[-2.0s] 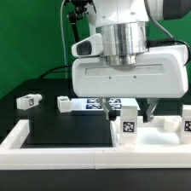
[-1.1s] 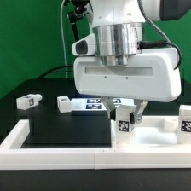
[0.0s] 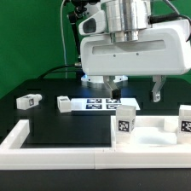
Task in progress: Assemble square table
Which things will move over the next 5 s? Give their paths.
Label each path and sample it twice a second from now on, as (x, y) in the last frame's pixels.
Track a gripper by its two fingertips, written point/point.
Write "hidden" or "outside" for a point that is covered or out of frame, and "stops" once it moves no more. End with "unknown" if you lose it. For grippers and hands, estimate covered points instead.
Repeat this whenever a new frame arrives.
white square tabletop: (152, 137) (152, 137) (152, 137) (152, 137) (152, 137) (152, 137) (152, 137) (151, 136) (150, 135) (144, 134) (138, 132)
white table leg: (186, 125) (186, 125) (186, 125) (186, 125) (186, 125) (186, 125) (186, 125) (186, 124) (187, 123) (181, 121) (175, 115)
gripper: (119, 99)/(151, 101) (124, 99)/(152, 102) (131, 101)/(156, 106) (136, 101)/(156, 107) (139, 107)/(156, 114) (138, 106)/(147, 114) (140, 117)/(148, 126) (143, 121)/(144, 122) (141, 121)/(142, 122) (129, 121)/(130, 122) (116, 121)/(117, 121)

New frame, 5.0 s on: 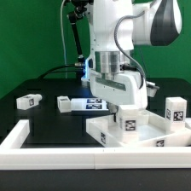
white square tabletop: (138, 132) (134, 129) (129, 126) (125, 125) (121, 123) (119, 122) (115, 122) (122, 125) (135, 127) (140, 129) (148, 131)
white table leg: (129, 124) (143, 120) (154, 115) (154, 111) (154, 106) (152, 103) (147, 100) (147, 100) (155, 100) (158, 101) (166, 104)
white table leg: (175, 115) (168, 108) (159, 102) (144, 99) (128, 96) (118, 95) (106, 95) (103, 98) (109, 100) (112, 101) (118, 104)
gripper: (116, 121)/(117, 121) (103, 121)/(105, 121) (94, 122)/(96, 122) (91, 122)/(94, 122) (89, 126)/(91, 125) (90, 127)/(92, 127) (109, 132)/(110, 131) (117, 136)/(117, 135) (142, 138)/(141, 137) (143, 138)/(143, 137) (161, 141)/(160, 140)

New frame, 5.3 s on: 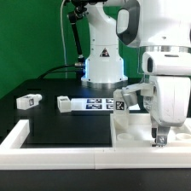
gripper: (161, 143)/(157, 139) (162, 146)/(155, 137) (159, 144)/(153, 135) (125, 115)/(127, 109) (103, 107)/(117, 103) (74, 93)/(97, 92) (74, 95)/(97, 92) (68, 95)/(91, 91) (59, 96)/(82, 92) (57, 98)/(81, 94) (46, 100)/(69, 97)

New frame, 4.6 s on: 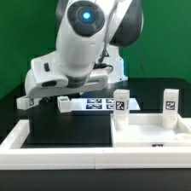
white table leg: (64, 104) (64, 104) (64, 104) (64, 104) (65, 104) (65, 97) (67, 77) (78, 73) (89, 70) (97, 67) (103, 65)
gripper: (53, 99)/(77, 96) (47, 100)/(70, 97) (55, 102)/(77, 99) (56, 105)/(74, 102) (60, 104)/(70, 102) (61, 97)/(71, 95) (60, 78)/(70, 75) (69, 62)/(81, 60) (67, 64)/(79, 62) (104, 53)/(118, 52) (97, 51)/(112, 52)

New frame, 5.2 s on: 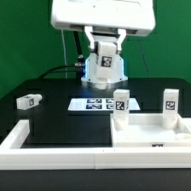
white table leg: (105, 64) (144, 75) (166, 81) (169, 96) (183, 106) (188, 113) (187, 113) (185, 114) (185, 117) (186, 120) (186, 120)
gripper: (100, 53)/(114, 54) (157, 70)/(172, 69) (154, 68)/(170, 66) (161, 86)/(177, 85) (176, 96)/(189, 94) (181, 102)/outside (179, 102)/outside (177, 102)/outside (178, 109)/outside (178, 111)/outside (169, 112)/outside

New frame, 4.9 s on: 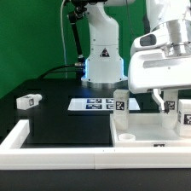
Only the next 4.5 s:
gripper: (169, 112)/outside (169, 112)/outside (164, 104)/outside (167, 105)/outside (166, 108)/outside (171, 113)/outside (179, 112)/outside (186, 112)/outside (188, 112)/outside (184, 111)/outside

